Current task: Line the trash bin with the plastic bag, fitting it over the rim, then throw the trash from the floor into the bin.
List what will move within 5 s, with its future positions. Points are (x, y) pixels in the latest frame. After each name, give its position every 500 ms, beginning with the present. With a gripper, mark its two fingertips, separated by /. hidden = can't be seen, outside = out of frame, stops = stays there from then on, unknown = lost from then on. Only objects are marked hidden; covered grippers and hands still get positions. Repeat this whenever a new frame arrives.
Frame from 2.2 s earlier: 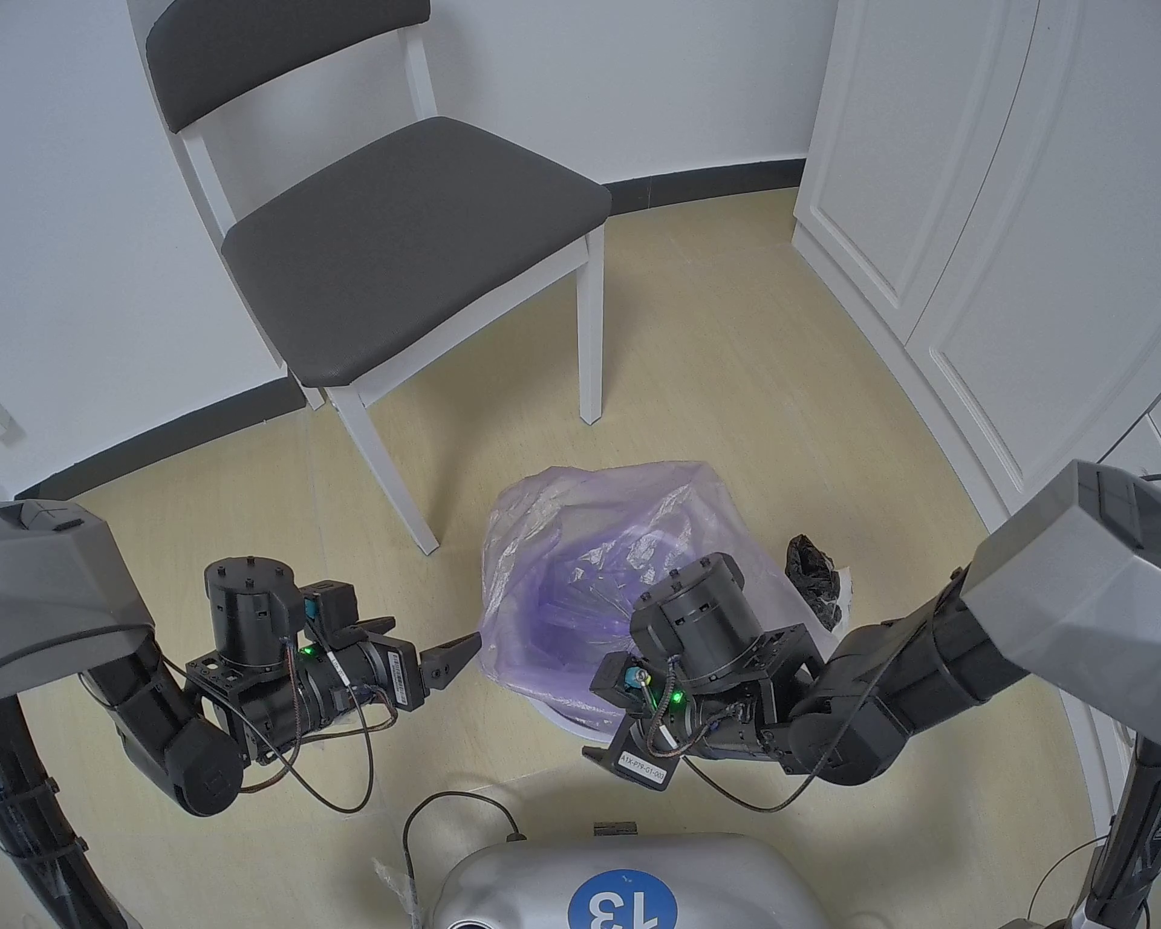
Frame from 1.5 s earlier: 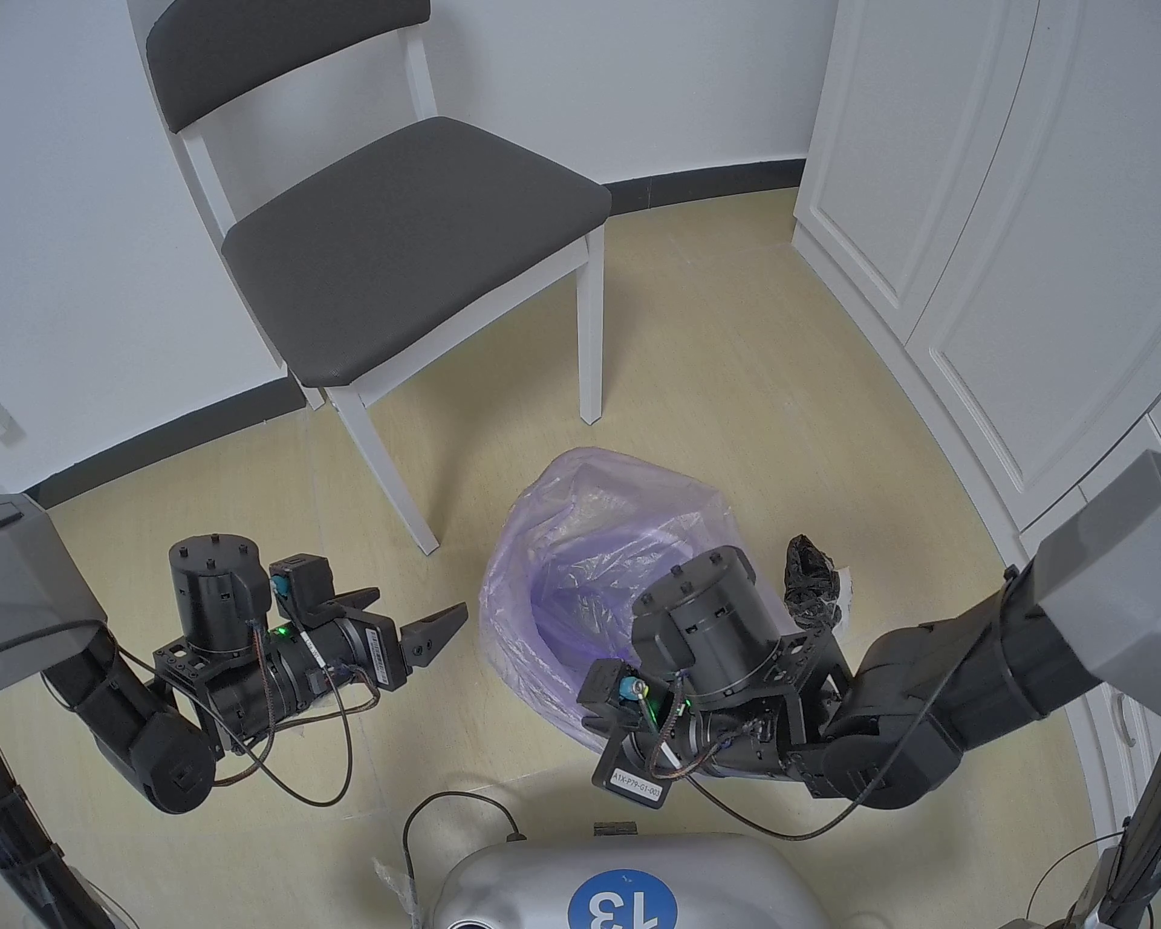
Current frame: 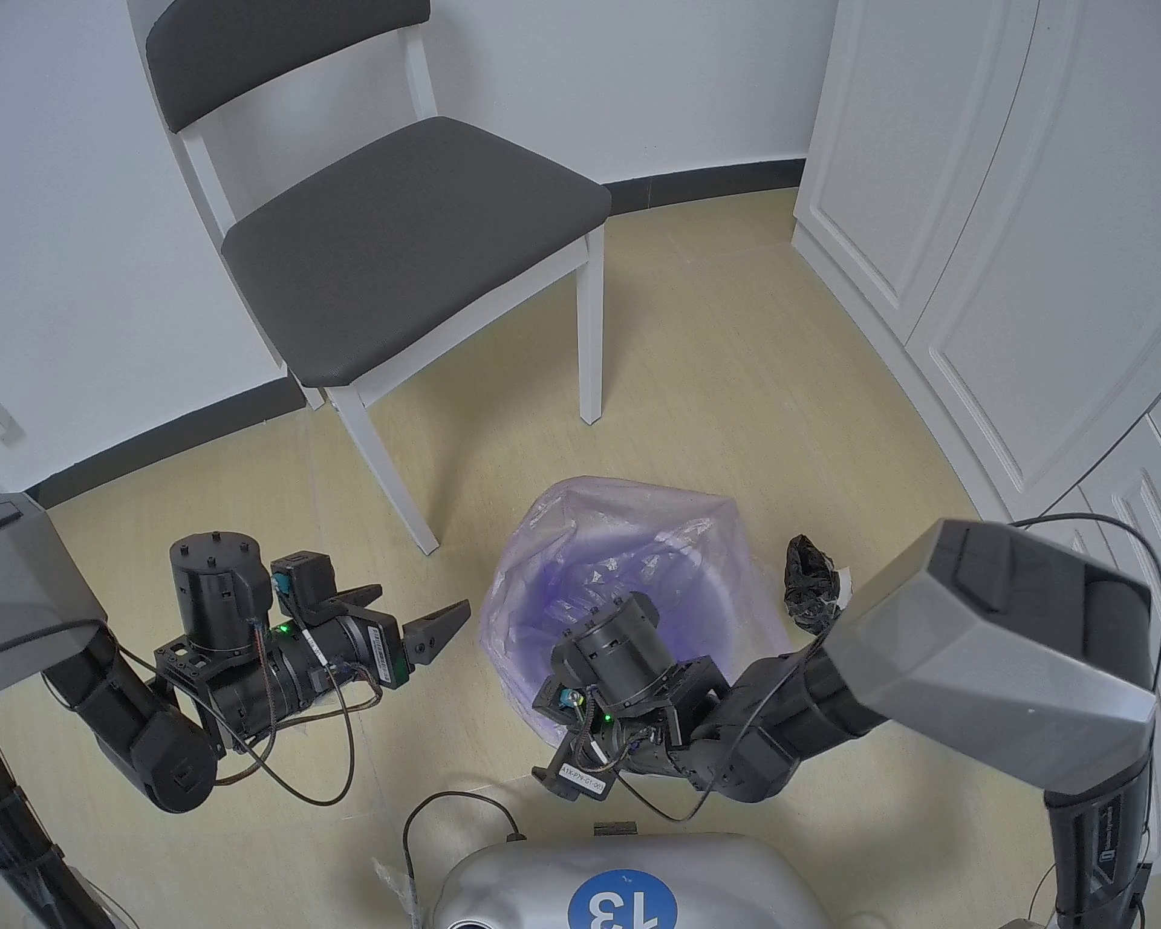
robot's left gripper: (383, 595)/(468, 615) (390, 598)/(476, 620) (405, 613)/(494, 642) (372, 584)/(472, 620) (383, 540)/(497, 586) (383, 548)/(499, 596) (446, 543)/(553, 586) (485, 525)/(579, 557) (478, 508)/(564, 531) (460, 502)/(543, 521) (455, 493)/(536, 507)
robot's right gripper: (536, 768)/(585, 682) (536, 731)/(602, 633) (607, 642)/(691, 549) (703, 604)/(793, 533) (732, 595)/(825, 530) (732, 614)/(825, 547) (687, 619)/(776, 557) (715, 613)/(799, 561) (738, 605)/(818, 560) (736, 575)/(815, 537) (742, 550)/(819, 517)

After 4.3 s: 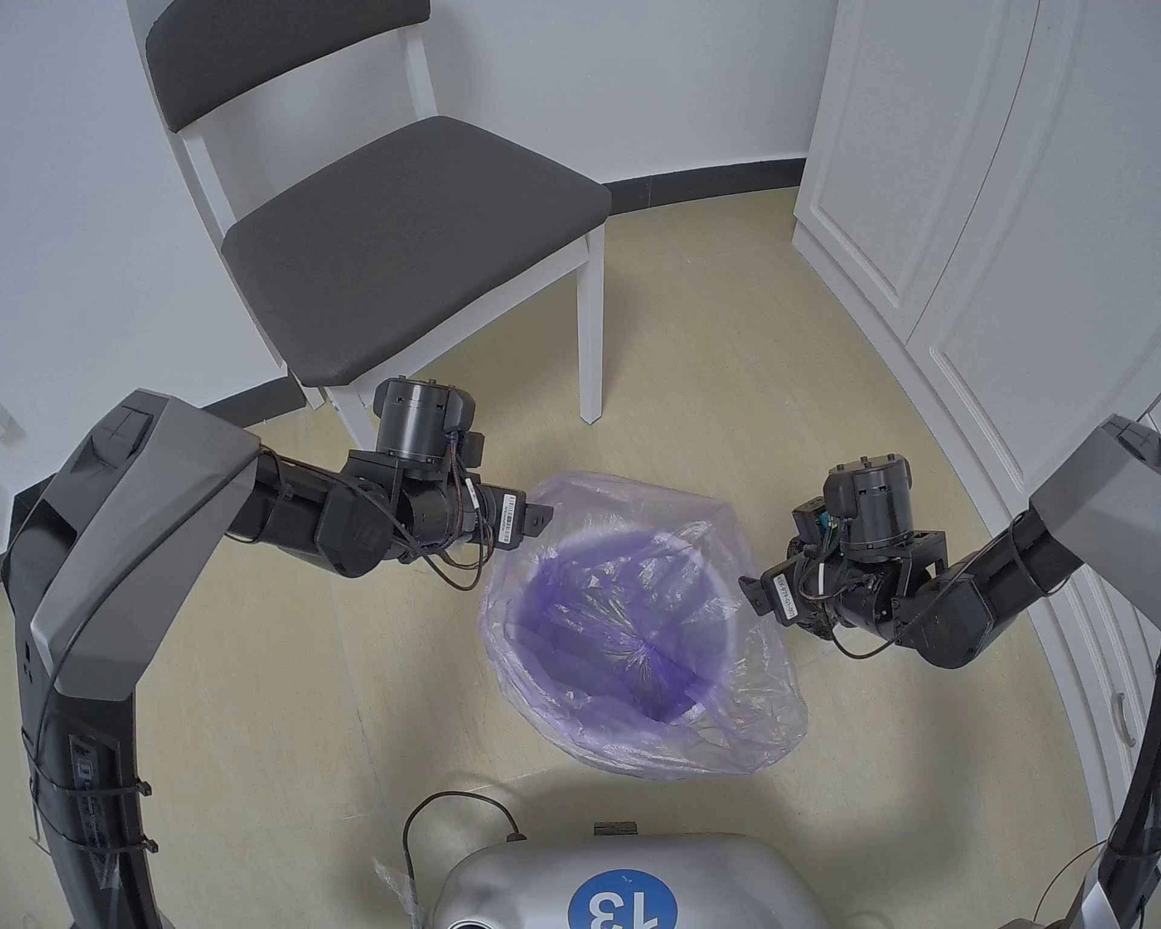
purple plastic bag: (639, 630) (640, 630) (640, 630) (636, 635) (635, 637) (634, 640) (631, 645) stops
robot's left gripper: (465, 500)/(549, 519) (457, 495)/(539, 512) (451, 502)/(530, 516) (432, 519)/(509, 531) (422, 532)/(503, 550) (407, 587)/(490, 613) (392, 648)/(473, 679) (397, 655)/(473, 686) (402, 651)/(476, 679) (381, 627)/(461, 657) (414, 600)/(494, 625)
robot's right gripper: (743, 578)/(823, 538) (735, 566)/(813, 530) (739, 560)/(814, 527) (732, 574)/(807, 543) (750, 549)/(828, 514) (759, 675)/(836, 620) (748, 766)/(821, 699) (751, 769)/(820, 711) (779, 749)/(848, 696) (784, 705)/(860, 649) (757, 680)/(832, 629)

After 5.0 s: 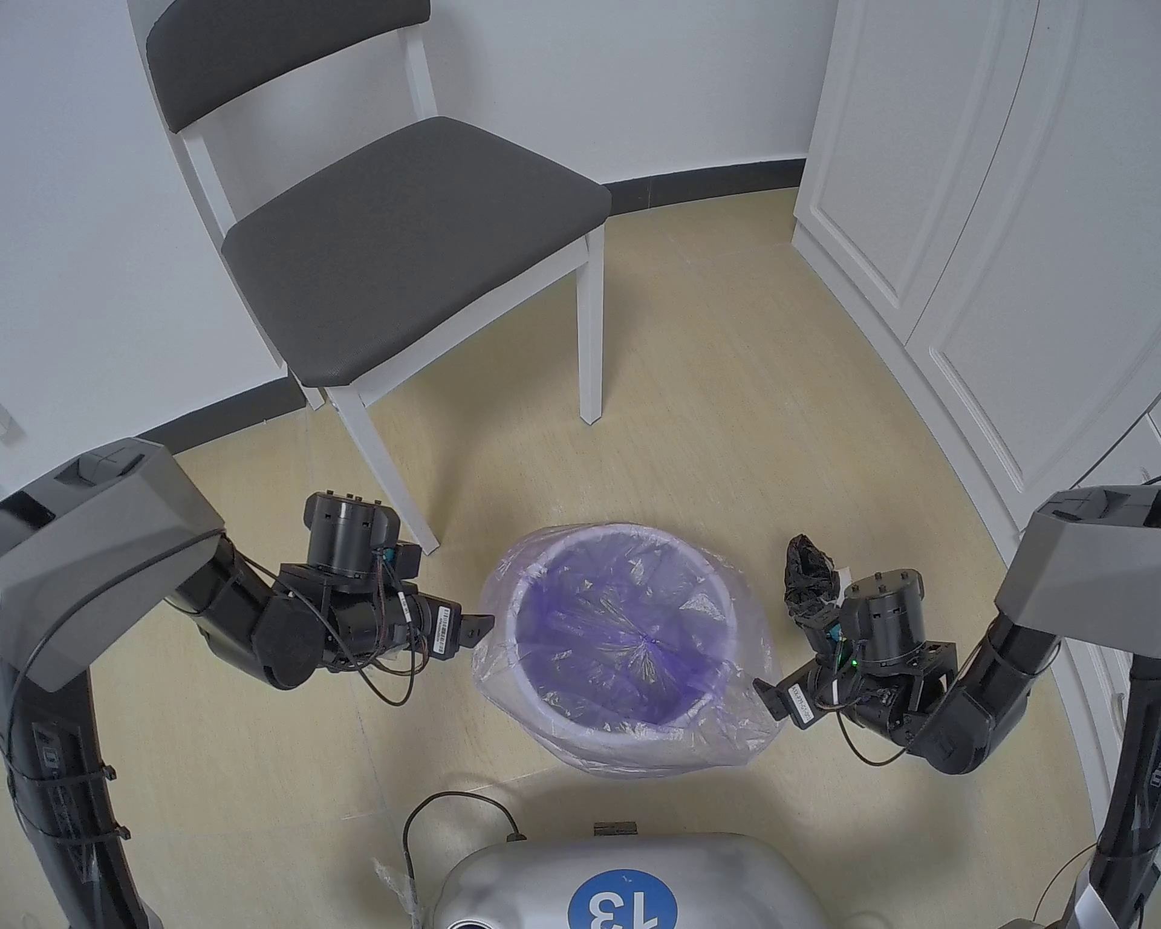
robot's left gripper: (414, 600)/(494, 625) (421, 603)/(496, 625) (428, 626)/(500, 647) (403, 629)/(479, 646) (368, 622)/(451, 642) (339, 575)/(431, 584) (334, 610)/(428, 625) (299, 630)/(395, 638) (293, 631)/(389, 638) (289, 621)/(386, 627) (283, 616)/(381, 622)
robot's right gripper: (757, 680)/(832, 629) (749, 666)/(820, 622) (743, 673)/(811, 631) (766, 673)/(836, 628) (819, 643)/(895, 595) (813, 549)/(890, 541) (804, 549)/(877, 543) (786, 674)/(846, 625) (768, 760)/(816, 688) (731, 750)/(772, 696) (737, 695)/(739, 692)

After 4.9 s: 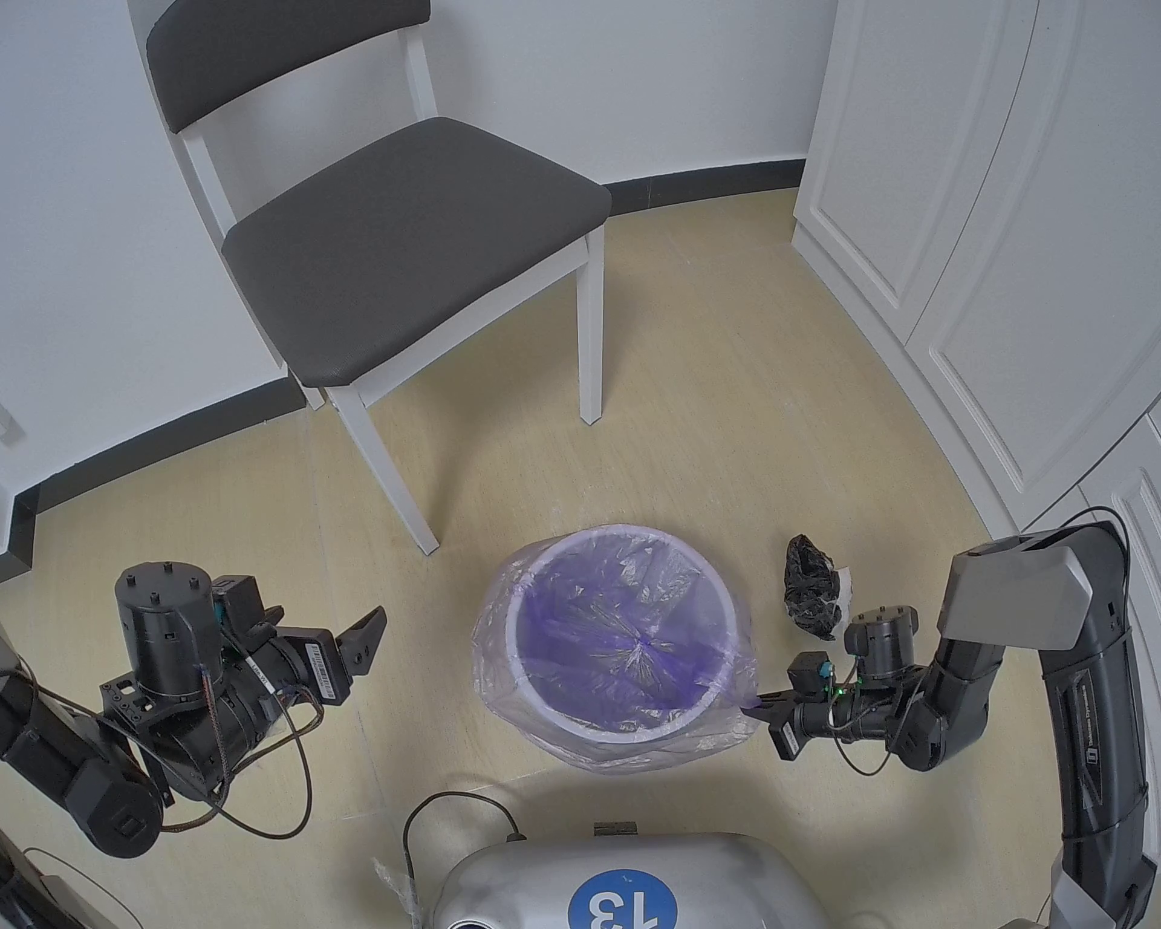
crumpled black plastic: (813, 586) (813, 586) (813, 586) (813, 586) (812, 593) (786, 578) (746, 546) (673, 595) (600, 644) (611, 652) (617, 660)
white paper scrap: (831, 601) (831, 601) (831, 601) (831, 604) (826, 607) (789, 598) (731, 582) hidden hidden hidden (632, 642)
robot's left gripper: (285, 616)/(382, 622) (277, 615)/(375, 620) (262, 617)/(359, 623) (265, 614)/(363, 620) (266, 621)/(363, 628) (260, 625)/(358, 632) (249, 630)/(346, 638) (256, 635)/(349, 635) stops
robot's right gripper: (740, 704)/(742, 702) (719, 652)/(727, 644) (754, 659)/(798, 611) (784, 571)/(831, 532) (789, 589)/(813, 571) (830, 498)/(832, 496) (738, 525)/(741, 520) (620, 645)/(623, 640) (604, 616)/(607, 612) (621, 637)/(624, 634) (608, 645)/(610, 641)

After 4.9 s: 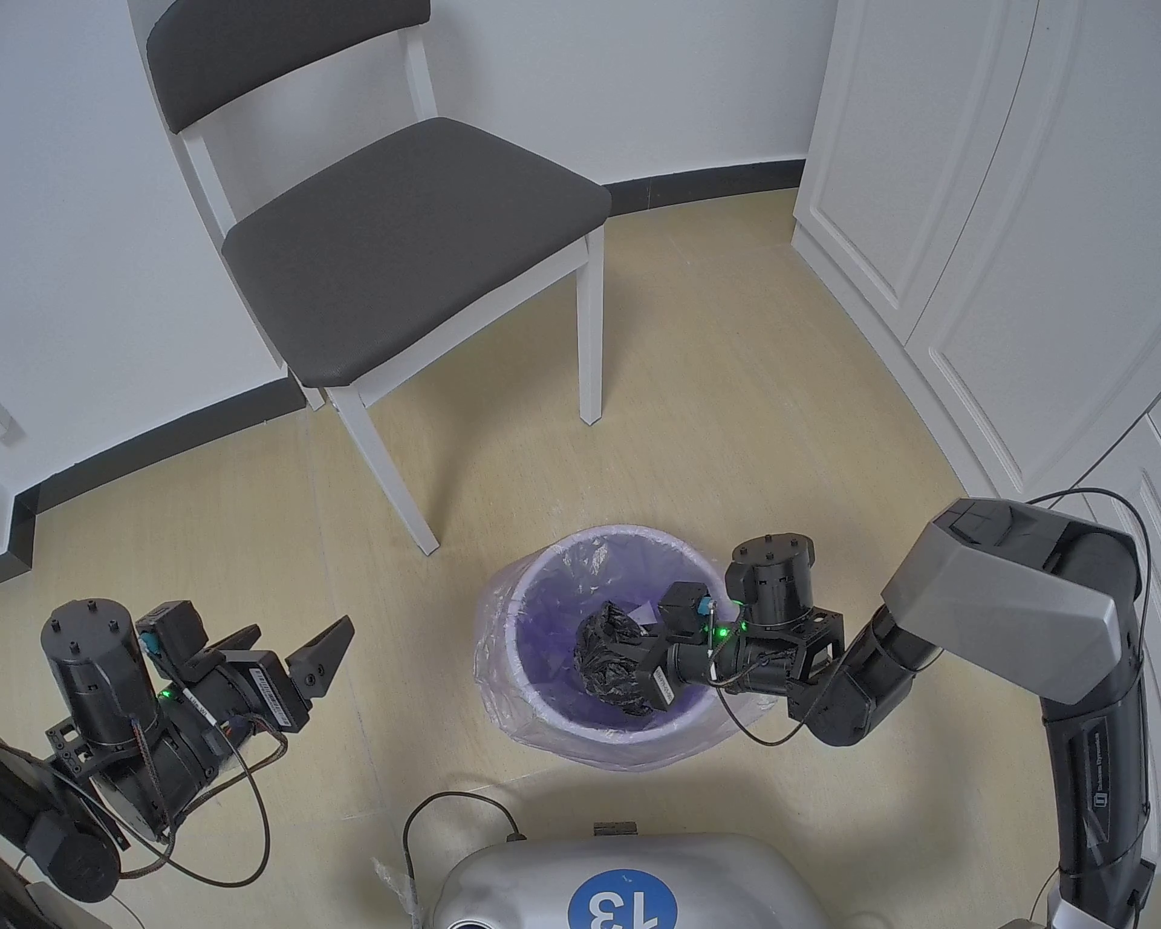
crumpled black plastic: (619, 659) (611, 668) (603, 677) (596, 684) stops
robot's left gripper: (262, 636)/(352, 634) (266, 636)/(354, 631) (269, 641)/(357, 638) (272, 649)/(360, 647) (273, 652)/(362, 650) (277, 638)/(364, 633) (279, 622)/(369, 625) (240, 617)/(336, 638) (116, 606)/(200, 636) (13, 652)/(75, 694) (30, 751)/(110, 802)
robot's right gripper: (606, 641)/(609, 638) (601, 660)/(625, 631) (612, 640)/(667, 577) (767, 669)/(802, 589) (767, 676)/(800, 606) (729, 638)/(765, 578) (768, 629)/(808, 563) (892, 518)/(957, 452) (1132, 428)/outside outside (1155, 747)/outside

